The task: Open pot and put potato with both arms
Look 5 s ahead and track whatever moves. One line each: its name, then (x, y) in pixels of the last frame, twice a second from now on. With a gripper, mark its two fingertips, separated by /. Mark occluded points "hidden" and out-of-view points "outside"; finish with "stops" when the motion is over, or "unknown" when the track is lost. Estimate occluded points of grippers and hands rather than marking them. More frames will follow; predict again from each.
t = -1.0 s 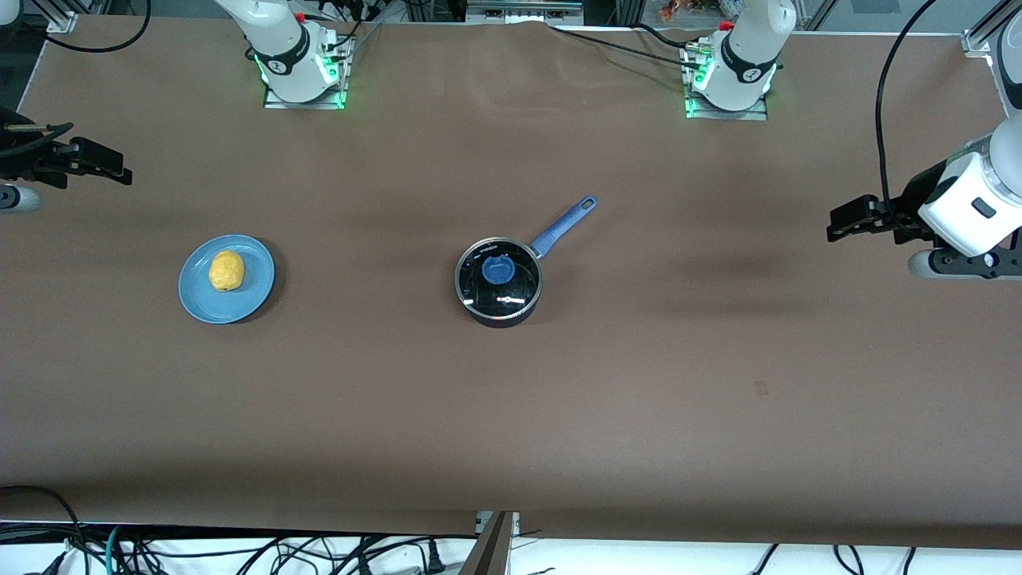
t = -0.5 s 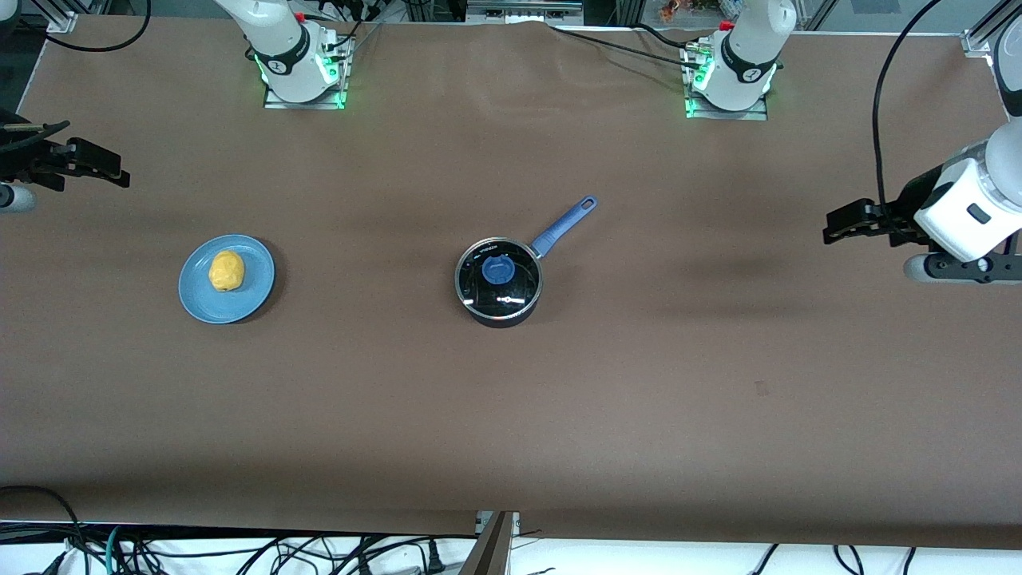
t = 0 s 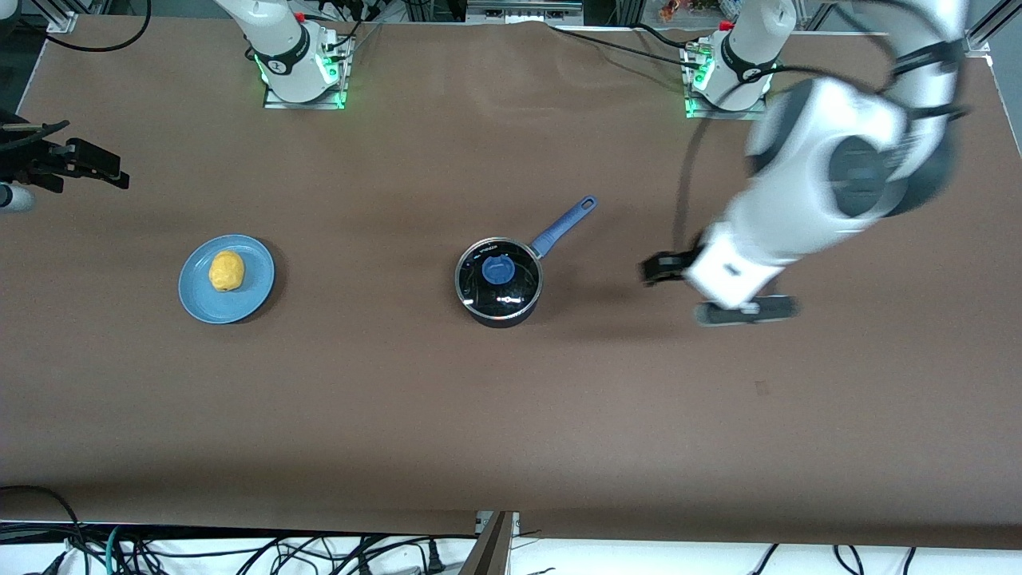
glass lid with blue knob: (498, 276) (498, 276) (498, 276) (498, 276) (515, 285) (536, 295) (556, 305) (691, 343) (756, 341) (771, 337) (771, 337)
yellow potato: (227, 270) (227, 270) (227, 270) (227, 270) (227, 270) (227, 270) (227, 270) (227, 270) (222, 270) (220, 268) (315, 252)
robot's left gripper: (651, 280)/(705, 276) (514, 286)/(563, 281) (472, 276)/(517, 273) (475, 277)/(518, 273) (481, 277)/(512, 275) (480, 276)/(511, 274) (508, 279)/(542, 276) (684, 346)/(718, 347) (752, 343)/(782, 346) (764, 338)/(793, 342) (779, 326)/(824, 331)
robot's right gripper: (64, 187)/(125, 183) (64, 187)/(124, 183) (64, 187)/(125, 183) (70, 189)/(130, 185) (91, 189)/(149, 184) (114, 227)/(167, 224) (168, 258)/(214, 255) (193, 277)/(235, 276) (208, 282)/(235, 281) (206, 285)/(235, 284) (289, 263)/(318, 273)

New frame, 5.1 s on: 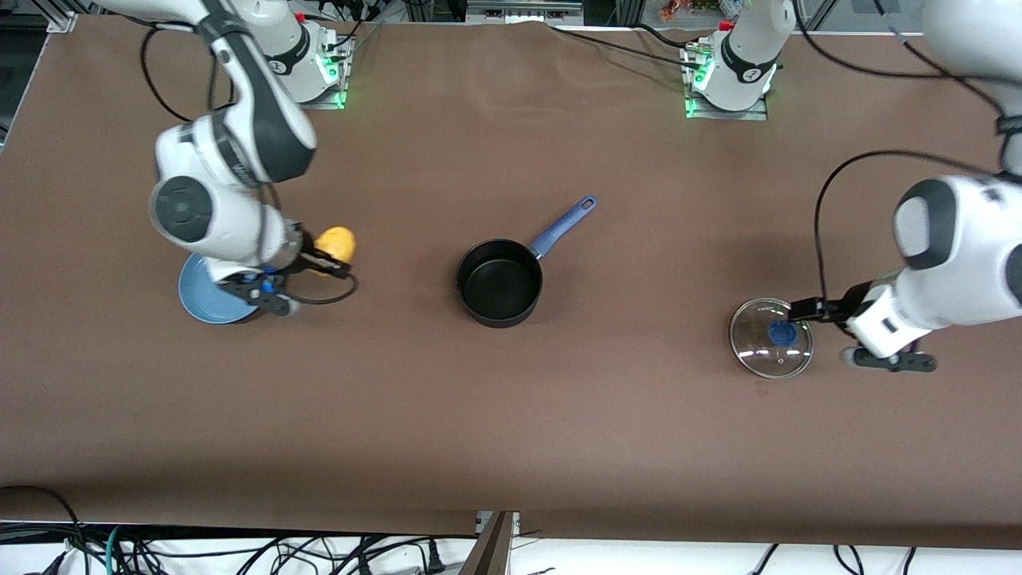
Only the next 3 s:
yellow potato: (334, 249) (463, 253) (503, 267) (507, 280) (504, 282) stops
robot's left gripper: (790, 318)/(837, 323) (852, 256)/(912, 257) (862, 233)/(923, 230) (846, 231)/(908, 229) stops
robot's right gripper: (314, 258)/(341, 270) (442, 258)/(464, 277) (481, 270)/(500, 288) (477, 272)/(503, 295) (454, 281)/(486, 312) (320, 262)/(367, 287) (143, 235)/(203, 238)

